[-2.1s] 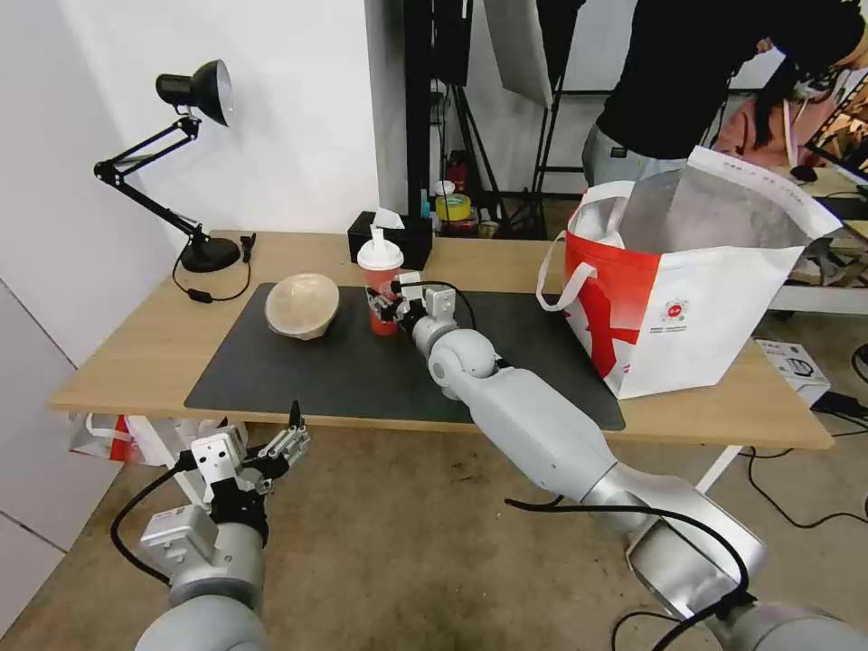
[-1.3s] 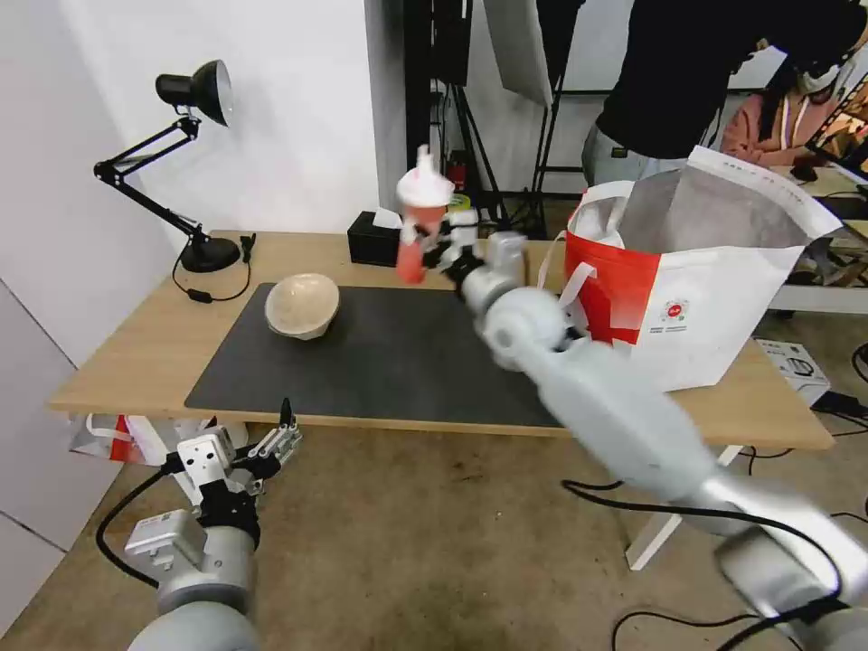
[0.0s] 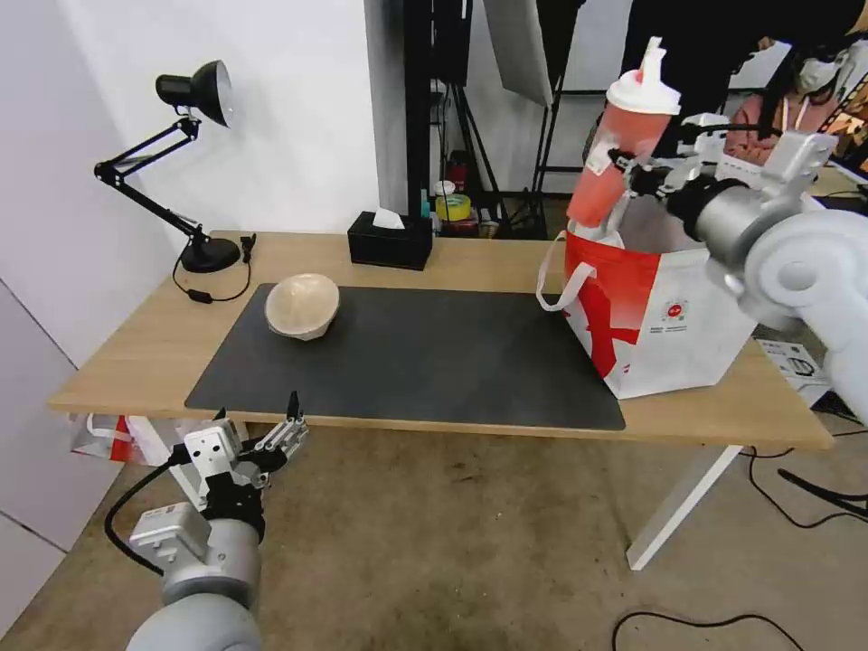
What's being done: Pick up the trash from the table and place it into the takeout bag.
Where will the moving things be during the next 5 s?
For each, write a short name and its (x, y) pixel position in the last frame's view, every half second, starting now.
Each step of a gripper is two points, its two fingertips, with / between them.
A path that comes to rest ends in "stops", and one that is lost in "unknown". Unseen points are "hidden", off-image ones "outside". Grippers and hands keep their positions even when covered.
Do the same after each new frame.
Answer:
red drink cup with white lid: (624, 142) (659, 146) (670, 174) (667, 197) hidden hidden hidden hidden hidden hidden hidden
robot's right gripper: (616, 153)/(614, 152) (652, 158)/(651, 158) (663, 182)/(662, 182) (681, 192)/(659, 190) (696, 191)/(642, 187) (697, 180)/(636, 176) (668, 141)/(596, 136) (614, 277)/(538, 285) (646, 363)/(566, 360) (643, 435)/(568, 427) (635, 447)/(561, 439)

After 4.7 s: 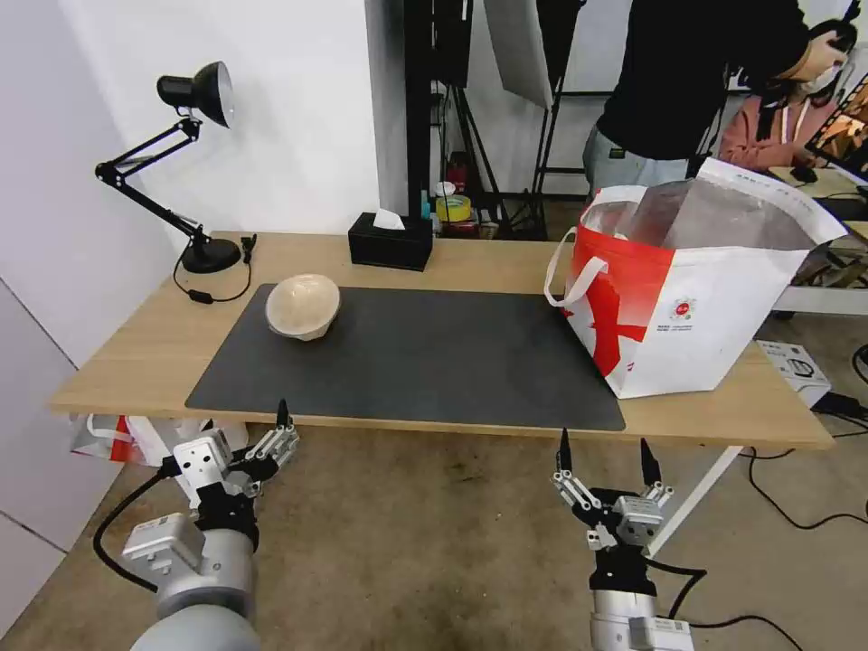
robot's left gripper: (209, 427)/(284, 402) (210, 427)/(285, 403) (209, 427)/(284, 403) (210, 424)/(285, 400) (252, 431)/(311, 400) (285, 412)/(329, 370) (259, 385)/(294, 331) (243, 371)/(269, 313) (246, 358)/(272, 302) (235, 332)/(258, 277) (224, 312)/(247, 258)

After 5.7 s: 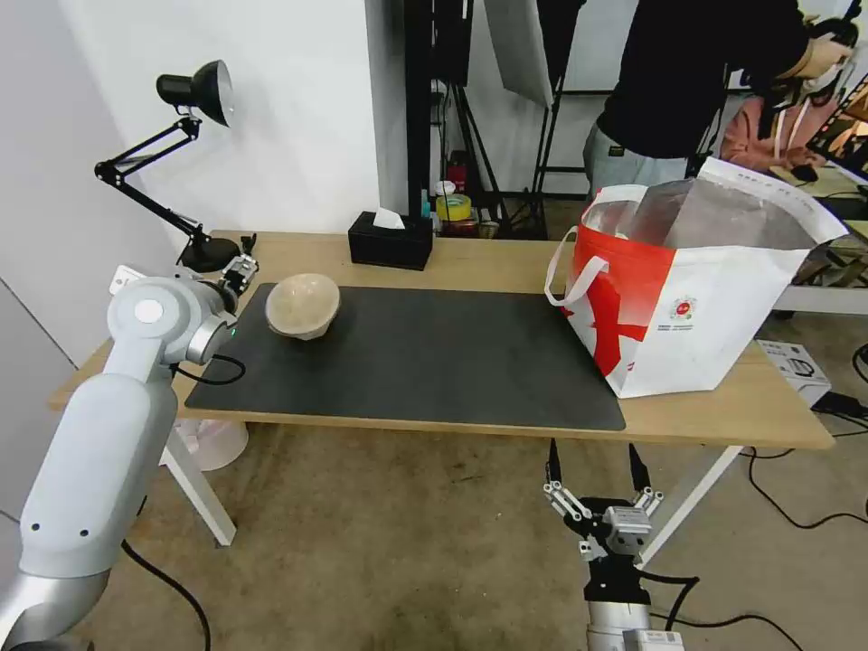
beige paper bowl: (302, 306) (302, 306) (302, 306) (302, 306) (302, 306) (303, 306) (305, 305) (311, 301) (318, 298) (329, 278) (358, 193)
robot's left gripper: (233, 316)/(255, 265) (238, 326)/(261, 277) (260, 337)/(284, 289) (278, 343)/(302, 296) (285, 343)/(307, 296) (287, 342)/(307, 297) (296, 344)/(317, 299) (308, 329)/(318, 307) (309, 318)/(310, 317) (316, 310)/(317, 309) (345, 220)/(345, 220)

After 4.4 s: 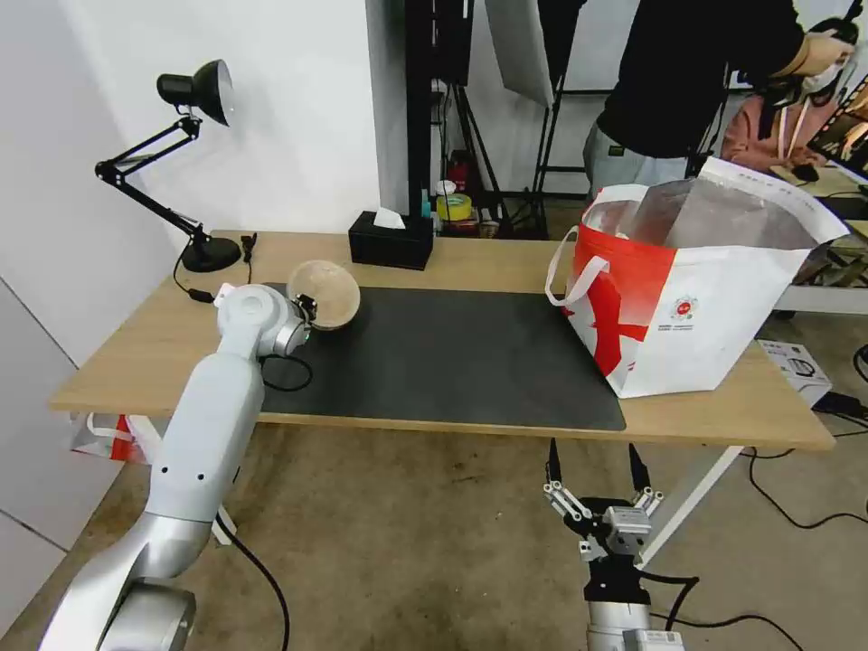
beige paper bowl: (324, 296) (348, 210) (441, 130) (572, 84) (652, 64) (626, 99) (627, 128) (655, 144) (652, 155) (641, 170) (641, 198)
robot's left gripper: (313, 317)/(313, 316) (329, 236)/(329, 235) (425, 160)/(426, 159) (540, 123)/(541, 122) (603, 102)/(605, 101) (581, 131)/(582, 130) (583, 156)/(585, 155) (609, 170)/(610, 169) (614, 168)/(615, 167) (594, 198)/(595, 197) (593, 224)/(594, 224)

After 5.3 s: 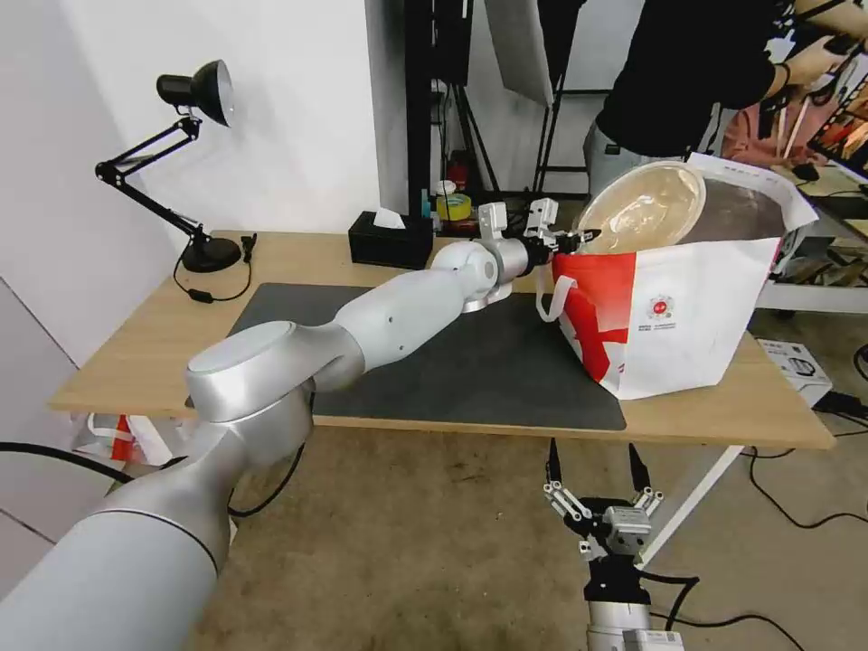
beige paper bowl: (640, 214) (636, 206) (631, 205) (626, 206) stops
robot's left gripper: (597, 235)/(598, 235) (584, 218)/(603, 216) (575, 208)/(620, 203) (577, 205)/(624, 201) (586, 185)/(636, 180) (592, 164)/(643, 157) (588, 163)/(639, 158) (589, 122)/(644, 118) (535, 40)/(600, 55) (366, 50)/(437, 69) (269, 110)/(344, 125)

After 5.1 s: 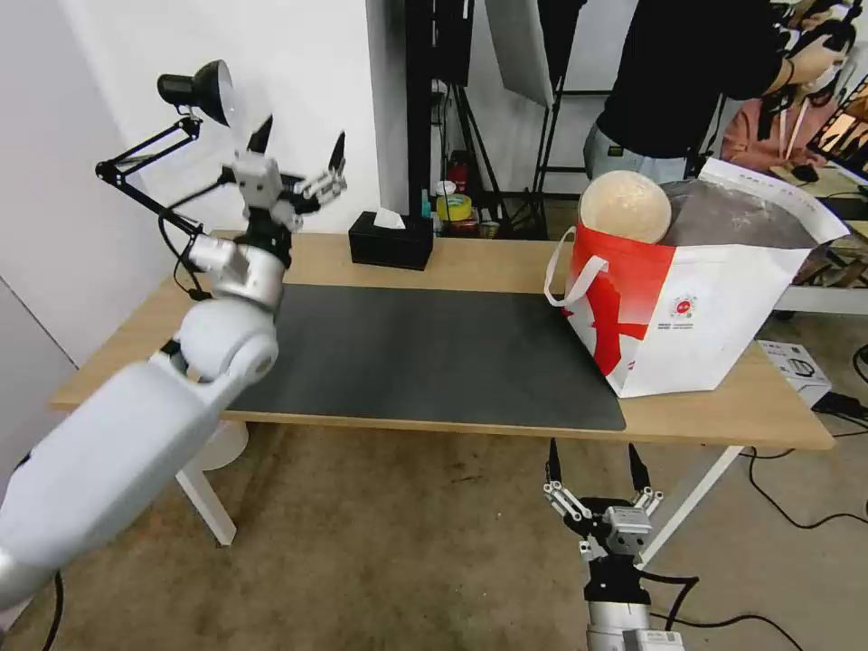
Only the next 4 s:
robot's left gripper: (268, 123)/(343, 137) (258, 217)/(333, 228) (287, 320)/(356, 325) (300, 365)/(371, 373) (289, 388)/(361, 391) (276, 411)/(348, 408) (272, 428)/(345, 423) (281, 435)/(354, 433) (282, 437)/(355, 435)

